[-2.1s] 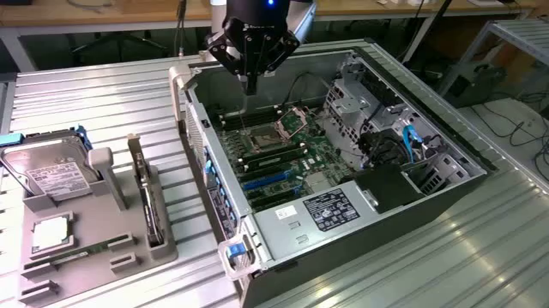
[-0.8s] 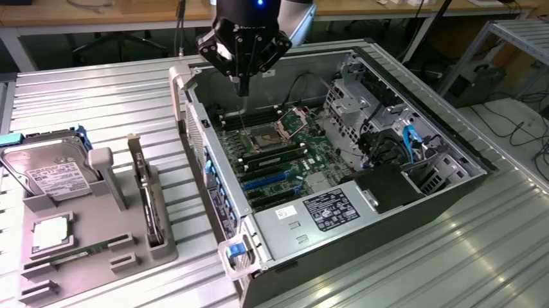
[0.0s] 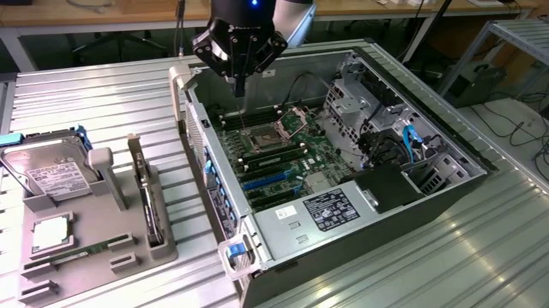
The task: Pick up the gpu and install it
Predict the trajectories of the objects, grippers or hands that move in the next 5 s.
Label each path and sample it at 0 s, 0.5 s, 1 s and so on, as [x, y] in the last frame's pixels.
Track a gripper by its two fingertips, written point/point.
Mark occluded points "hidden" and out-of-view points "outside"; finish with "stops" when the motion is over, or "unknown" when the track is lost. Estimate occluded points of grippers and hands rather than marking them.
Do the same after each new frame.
gripper: [239, 93]/[238, 93] [236, 94]/[236, 94] [234, 94]/[233, 94] [231, 95]/[231, 95] [229, 95]/[228, 95] [227, 95]/[226, 95] [224, 96]/[224, 96] [222, 96]/[221, 96] [219, 97]/[219, 97] [217, 97]/[216, 97] [215, 97]/[214, 97]

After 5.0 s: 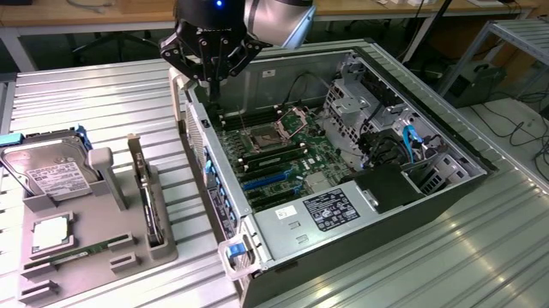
gripper: [215, 97]/[214, 97] [212, 98]/[212, 98] [210, 98]/[210, 98] [208, 98]/[207, 98] [206, 99]/[205, 99] [203, 99]/[203, 99] [201, 100]/[200, 100] [199, 100]/[198, 100] [196, 100]/[196, 100] [193, 101]/[193, 101] [190, 101]/[190, 101]

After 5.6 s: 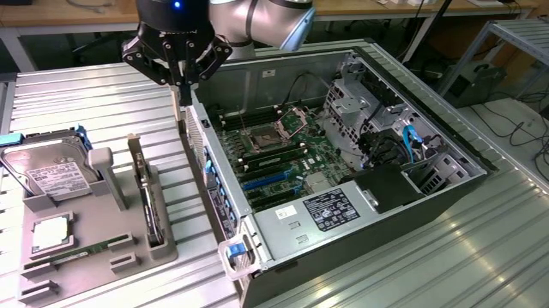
gripper: [187, 102]/[186, 102] [184, 102]/[184, 102] [182, 103]/[182, 103] [180, 103]/[180, 103] [177, 103]/[177, 104] [175, 104]/[174, 104] [172, 105]/[172, 105] [168, 106]/[168, 106] [164, 108]/[164, 108] [157, 109]/[157, 109] [151, 111]/[151, 112]

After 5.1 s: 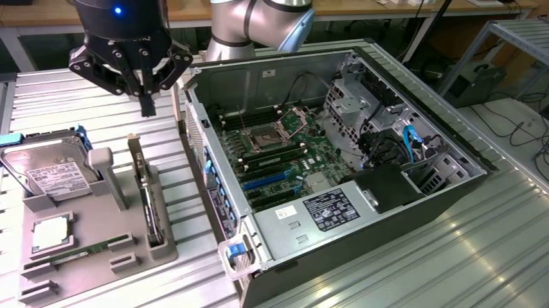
gripper: [150, 112]/[150, 112] [143, 115]/[143, 115] [139, 120]/[138, 120] [138, 123]/[137, 123] [137, 123]/[136, 123] [134, 125]/[133, 125] [130, 128]/[130, 128] stops

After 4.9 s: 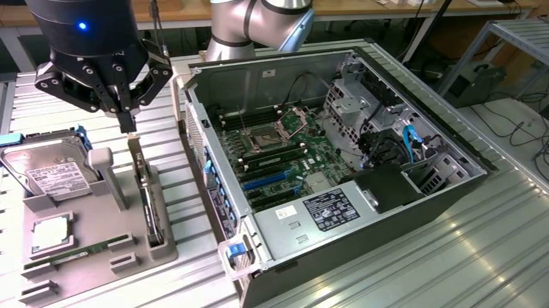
gripper: [130, 128]/[130, 128] [130, 128]/[130, 128] [130, 128]/[130, 128] [136, 127]/[124, 129] [147, 124]/[111, 130] [153, 123]/[105, 132] [153, 127]/[106, 136] [153, 128]/[107, 138] [154, 130]/[108, 140] stops

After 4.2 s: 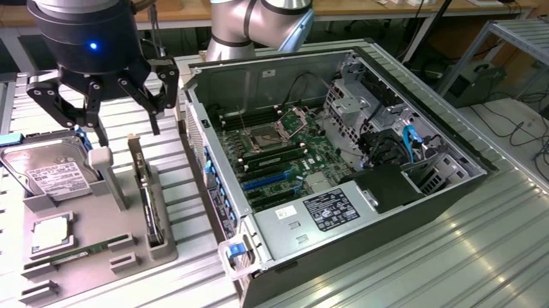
gripper: [154, 131]/[108, 141] [154, 133]/[108, 143] [154, 135]/[109, 145] [155, 136]/[109, 146] [155, 137]/[110, 147] [155, 139]/[110, 149] [155, 141]/[111, 152] [156, 145]/[112, 155] [157, 148]/[114, 159] [158, 152]/[115, 163] [159, 156]/[116, 167]

